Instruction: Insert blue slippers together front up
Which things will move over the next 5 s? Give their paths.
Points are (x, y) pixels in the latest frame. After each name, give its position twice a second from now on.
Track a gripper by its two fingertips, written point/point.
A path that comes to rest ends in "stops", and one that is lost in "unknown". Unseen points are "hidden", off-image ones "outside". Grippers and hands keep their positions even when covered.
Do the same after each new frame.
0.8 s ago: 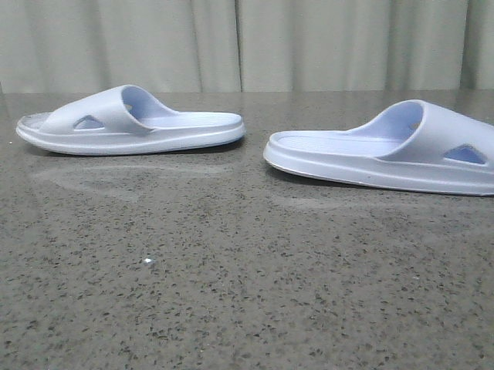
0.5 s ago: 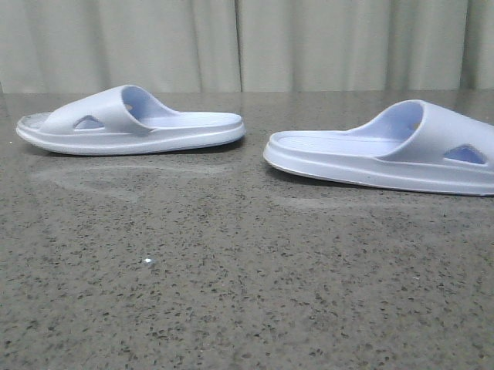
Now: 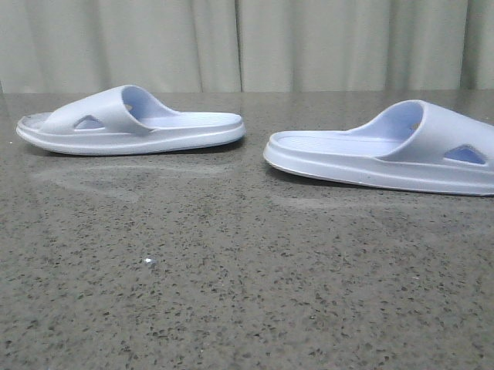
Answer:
left gripper: outside outside outside outside outside outside outside outside (14, 78)/(0, 109) (40, 96)/(16, 125) (66, 109)/(35, 136)

